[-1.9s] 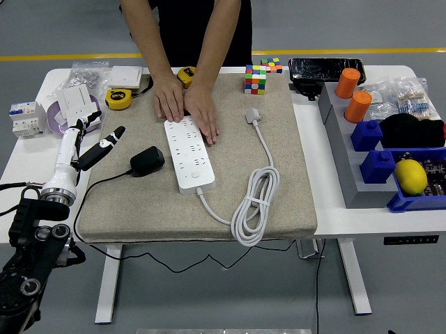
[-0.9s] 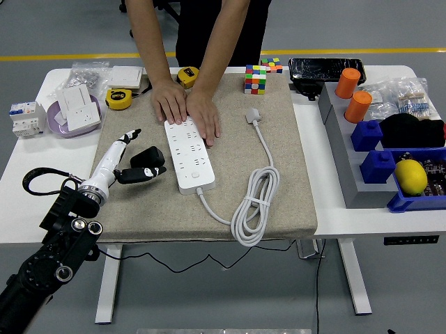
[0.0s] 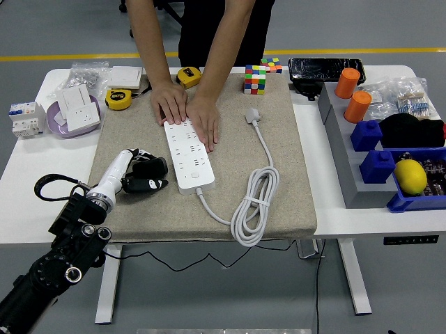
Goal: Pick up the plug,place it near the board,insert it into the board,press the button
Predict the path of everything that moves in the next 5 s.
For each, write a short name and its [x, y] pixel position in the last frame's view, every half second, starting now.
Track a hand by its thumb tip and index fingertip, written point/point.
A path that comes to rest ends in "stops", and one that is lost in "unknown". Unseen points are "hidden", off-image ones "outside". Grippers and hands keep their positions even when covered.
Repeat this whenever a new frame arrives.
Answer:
black power adapter plug: [150, 169] [150, 168] [147, 162] [147, 162] [148, 160] [160, 148] [180, 149] [171, 154] [163, 154] stops
five-fingered robot hand: [167, 183]/[154, 158] [163, 180]/[152, 155] [158, 170]/[145, 141] [159, 171]/[145, 143] [161, 168]/[148, 150] [173, 158]/[160, 137] [190, 162]/[184, 138] [181, 165]/[176, 142] [172, 165]/[168, 142] stops

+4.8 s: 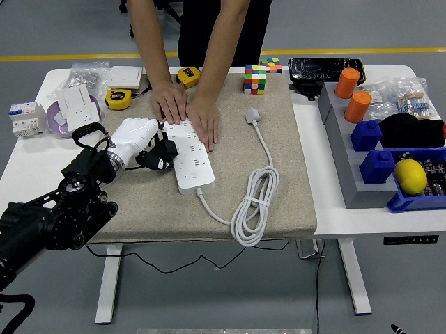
five-fingered robot hand: [171, 165]/[167, 141] [171, 164]/[166, 141] [171, 164]/[166, 141] [171, 164]/[169, 131] [187, 148]/[174, 120] [162, 103]/[151, 91] [148, 139]/[146, 132] [172, 152]/[167, 144] [184, 152]/[172, 139] [196, 155]/[179, 136] [204, 160]/[184, 135]

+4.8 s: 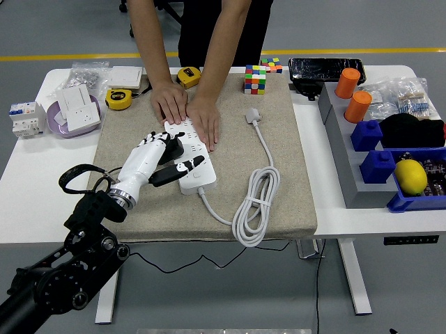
five-fingered robot hand: [203, 158]/[184, 134] [205, 164]/[185, 137] [209, 170]/[189, 141] [209, 170]/[189, 141] [213, 168]/[194, 137] [229, 166]/[211, 129] [210, 187]/[202, 156] [194, 189]/[202, 168] [191, 193]/[200, 173] [191, 185]/[200, 166] [199, 170]/[200, 145]

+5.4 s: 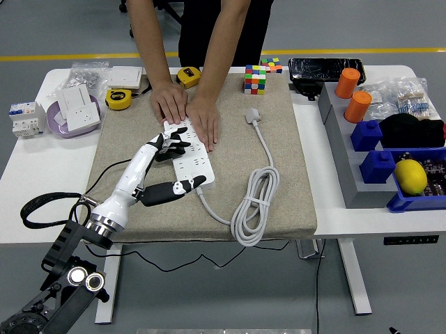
five-fingered robot hand: [205, 178]/[187, 129] [187, 176]/[167, 144] [189, 187]/[180, 161] [190, 190]/[196, 171] [190, 194]/[196, 174] [187, 196]/[194, 175] [190, 159]/[193, 137] [196, 113]/[192, 90] [190, 143]/[182, 114] [180, 158]/[174, 131] [178, 158]/[172, 136]

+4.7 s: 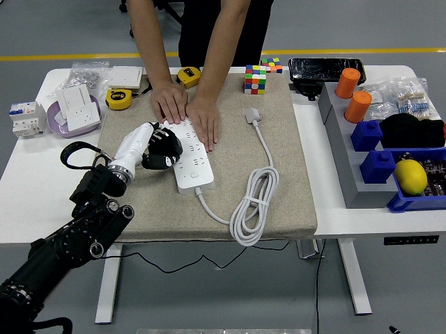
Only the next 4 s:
black power adapter plug: [166, 148] [164, 146] [155, 142] [141, 151] [139, 159] stops
five-fingered robot hand: [178, 158]/[172, 136] [177, 156]/[170, 134] [169, 149]/[160, 128] [158, 156]/[148, 134] [156, 140]/[143, 118] [98, 83]/[99, 69] [40, 111]/[53, 108] [66, 125]/[58, 117] [82, 133]/[61, 122]
human hand on the left: [185, 106]/[183, 120] [185, 106]/[183, 120] [185, 106]/[183, 120] [184, 104]/[182, 118] [180, 97]/[176, 109] outside outside outside outside
human hand on the right: [187, 114]/[203, 143] [187, 114]/[203, 143] [187, 114]/[203, 143] [185, 113]/[203, 140] [176, 106]/[205, 129] outside outside outside outside

